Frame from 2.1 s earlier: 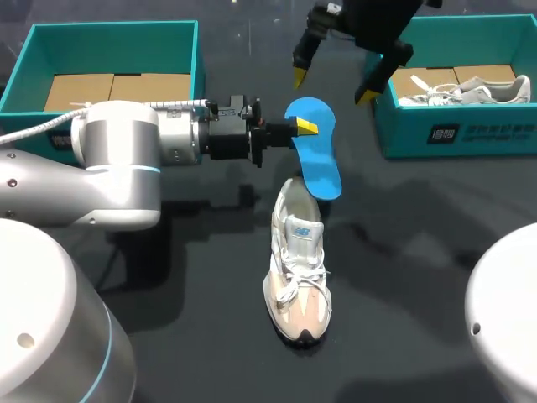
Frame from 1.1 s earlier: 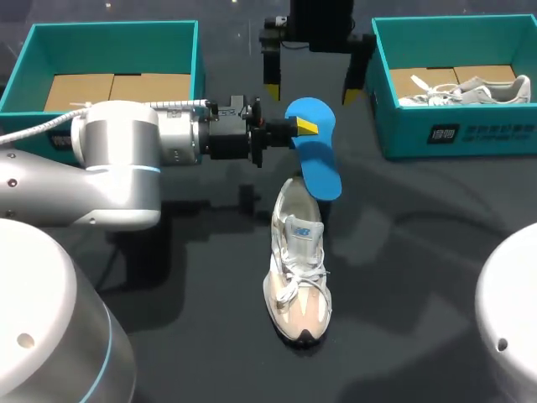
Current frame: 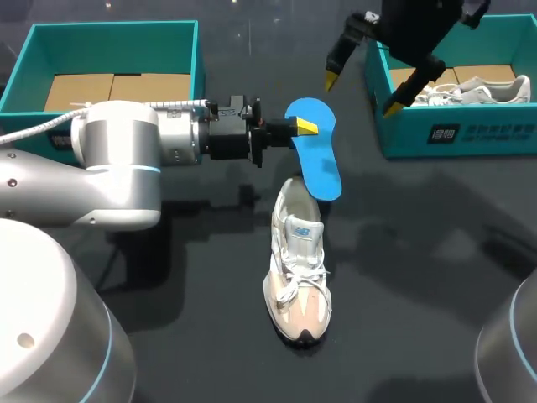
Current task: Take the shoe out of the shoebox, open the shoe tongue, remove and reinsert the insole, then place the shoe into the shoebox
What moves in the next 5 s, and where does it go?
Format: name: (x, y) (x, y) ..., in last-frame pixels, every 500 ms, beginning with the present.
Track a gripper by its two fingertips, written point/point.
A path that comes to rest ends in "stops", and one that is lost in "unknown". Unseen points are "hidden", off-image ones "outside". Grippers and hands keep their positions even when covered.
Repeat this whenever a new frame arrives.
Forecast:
black and blue insole: (315, 147) (315, 147) (315, 147) (315, 147) (311, 139) (302, 116) (300, 100) (302, 92) (300, 82) (298, 86) (300, 97)
robot's left gripper: (317, 133)/(317, 131) (317, 133)/(317, 131) (317, 133)/(317, 131) (317, 133)/(317, 131) (316, 131)/(316, 129) (307, 105)/(307, 104) (303, 101)/(304, 101) (306, 99)/(306, 99) (302, 96)/(302, 98) (300, 99)/(300, 101) (299, 106)/(299, 109)
robot's right gripper: (327, 90)/(377, 112) (352, 88)/(393, 120) (366, 103)/(393, 141) (370, 114)/(380, 154) (371, 118)/(371, 158) stops

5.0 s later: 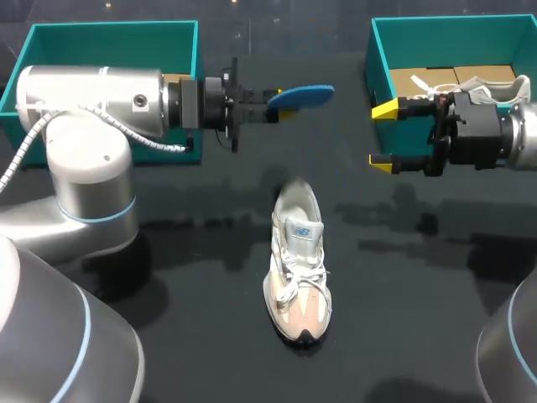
black and blue insole: (300, 97) (307, 106) (308, 110) (313, 113) (319, 115) (324, 117) (327, 119) (328, 121) (329, 123) (336, 123) (336, 117)
robot's left gripper: (299, 106)/(299, 109) (304, 109)/(304, 112) (305, 109)/(305, 111) (312, 111)/(311, 113) (320, 113)/(319, 115) (324, 116)/(324, 118) (328, 118)/(328, 120) (329, 119)/(328, 121) (329, 121)/(329, 124) (304, 108)/(295, 140) (295, 107)/(282, 148)
robot's right gripper: (371, 117)/(369, 157) (371, 116)/(369, 157) (371, 117)/(369, 157) (356, 119)/(358, 157) (338, 125)/(341, 157) (329, 131)/(331, 150) (326, 133)/(328, 148) (325, 136)/(327, 148) (326, 141)/(326, 143) (335, 139)/(335, 141) (334, 134)/(334, 135)

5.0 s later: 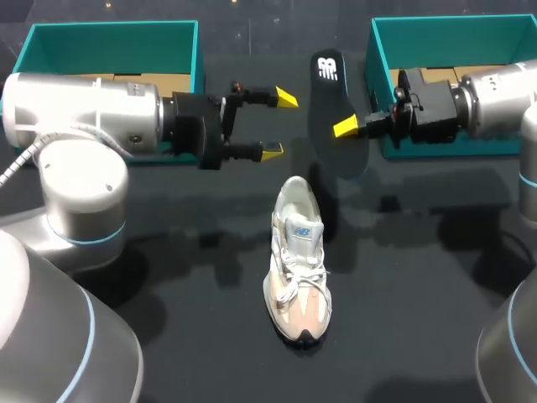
black and blue insole: (336, 117) (332, 116) (328, 118) (322, 126) (317, 134) (314, 132) (311, 133) (307, 135) (304, 137) stops
robot's left gripper: (295, 107)/(282, 148) (268, 104)/(250, 152) (264, 119)/(242, 166) (261, 135)/(242, 180) (257, 159)/(245, 201) (255, 170)/(244, 211) (263, 184)/(255, 224) (264, 190)/(257, 228) stops
robot's right gripper: (334, 134)/(334, 135) (328, 136)/(328, 137) (331, 134)/(331, 135) (326, 146)/(326, 147) (316, 158)/(316, 158) (310, 159)/(310, 159) (304, 163)/(304, 163) (303, 161)/(303, 162) (298, 164)/(298, 164) (297, 163)/(297, 162) (294, 167)/(294, 166)

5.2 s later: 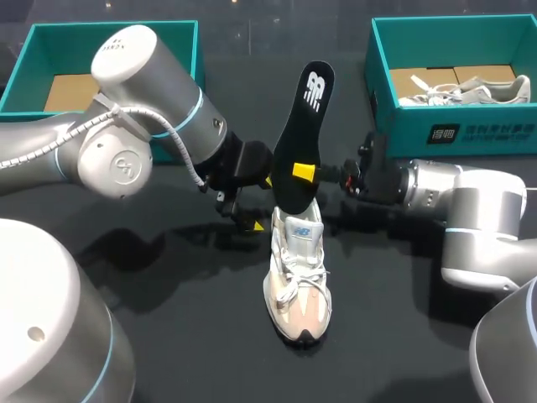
black and blue insole: (302, 140) (302, 149) (303, 157) (301, 170) (301, 179) (300, 181) (298, 179) (297, 178) (296, 177) (296, 178) (300, 201)
robot's right gripper: (293, 170)/(293, 169) (296, 178)/(296, 177) (297, 190)/(297, 189) (295, 203)/(296, 202) (297, 216)/(297, 216) (295, 215)/(295, 214) (292, 212)/(292, 209) (289, 207)/(290, 203) (285, 194)/(285, 189) (284, 178)/(284, 177) (289, 202)/(289, 201)

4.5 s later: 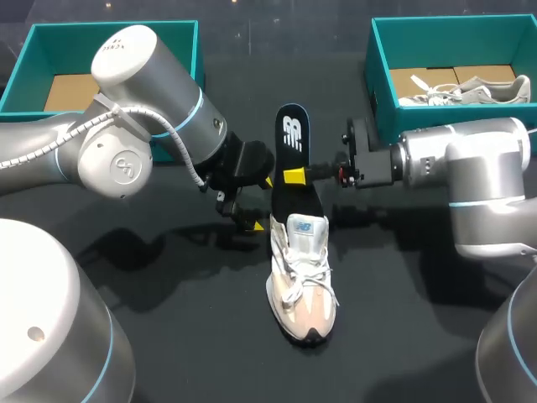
black and blue insole: (296, 178) (300, 201) (300, 207) (300, 212) (301, 228) (302, 238) (302, 238) (303, 249) (303, 257) stops
robot's right gripper: (284, 178)/(284, 177) (289, 202)/(289, 201) (289, 212)/(289, 210) (286, 194)/(287, 191) (288, 197)/(288, 196) (289, 214)/(289, 213) (286, 195)/(287, 193) (288, 207)/(288, 207) (287, 209)/(287, 206) (291, 193)/(291, 193) (289, 211)/(289, 210)

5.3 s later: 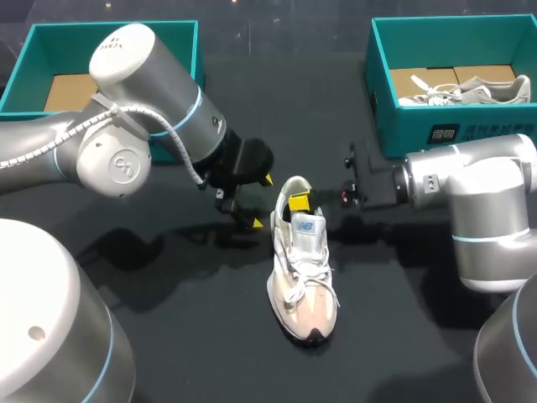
robot's left gripper: (266, 189)/(259, 226) (253, 174)/(246, 213) (252, 174)/(244, 214) (237, 164)/(224, 203) (229, 158)/(214, 197) (227, 156)/(211, 195) (204, 139)/(183, 176) (178, 117)/(151, 152) stops
robot's right gripper: (288, 206)/(290, 204) (312, 201)/(314, 200) (312, 200)/(315, 199) (329, 188)/(334, 188) (349, 179)/(353, 179) (353, 180)/(355, 180) (375, 172)/(379, 173) (385, 167)/(385, 167) (356, 168)/(356, 168) (327, 174)/(327, 174) (307, 183)/(307, 183)

